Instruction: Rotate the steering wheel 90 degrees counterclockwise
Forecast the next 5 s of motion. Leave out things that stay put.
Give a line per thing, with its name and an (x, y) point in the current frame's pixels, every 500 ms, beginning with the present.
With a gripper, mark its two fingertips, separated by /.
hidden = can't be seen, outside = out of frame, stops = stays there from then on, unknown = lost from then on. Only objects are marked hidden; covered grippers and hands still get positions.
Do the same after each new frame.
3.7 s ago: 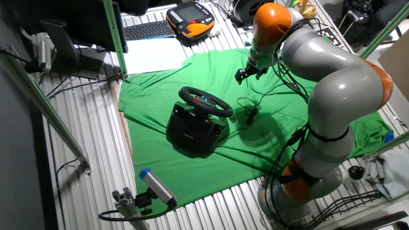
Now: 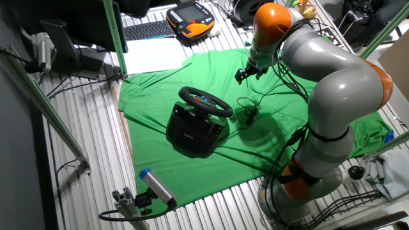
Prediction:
gripper: (239, 82)/(255, 78) (241, 83)/(253, 79) (244, 84)/(249, 81) (247, 82)/(247, 82) (247, 82)/(247, 82) (247, 82)/(247, 82) (246, 82)/(246, 82) (246, 82)/(246, 82) (243, 83)/(243, 83) (234, 91)/(234, 91) (225, 94)/(225, 94)

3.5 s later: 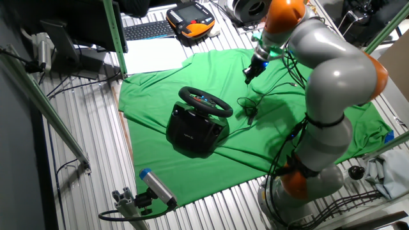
gripper: (246, 82)/(246, 82) (245, 83)/(245, 83) (236, 88)/(236, 88) (227, 94)/(227, 94) (221, 95)/(221, 95) (221, 95)/(221, 95) (219, 95)/(219, 95) (208, 93)/(208, 93) (199, 95)/(199, 95) (198, 98)/(198, 98) (198, 98)/(198, 98)

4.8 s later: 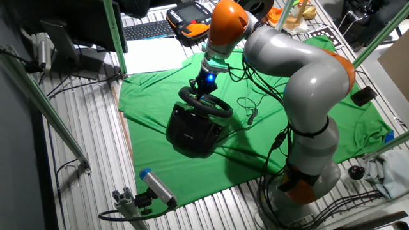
gripper: (198, 98)/(198, 98) (198, 98)/(198, 98) (198, 98)/(198, 98) (193, 98)/(193, 98) (195, 99)/(195, 99) (195, 100)/(195, 100) (197, 101)/(197, 101) (201, 102)/(201, 102) (203, 103)/(203, 103) stops

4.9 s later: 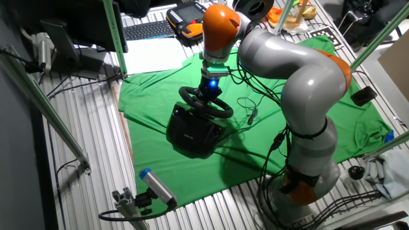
gripper: (204, 105)/(204, 105) (206, 106)/(206, 106) (208, 106)/(208, 106) (210, 106)/(210, 106) (211, 105)/(211, 105) (212, 105)/(212, 105) (213, 104)/(213, 104) stops

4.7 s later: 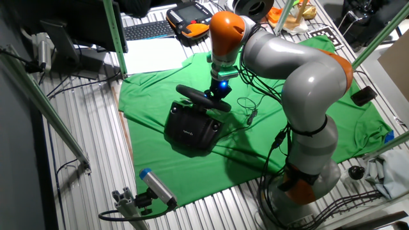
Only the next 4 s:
gripper: (215, 104)/(215, 104) (214, 103)/(214, 103) (213, 103)/(213, 103) (212, 103)/(212, 103) (212, 102)/(212, 102) (215, 96)/(215, 96) (214, 90)/(214, 90) (216, 91)/(216, 91) (218, 93)/(218, 93)

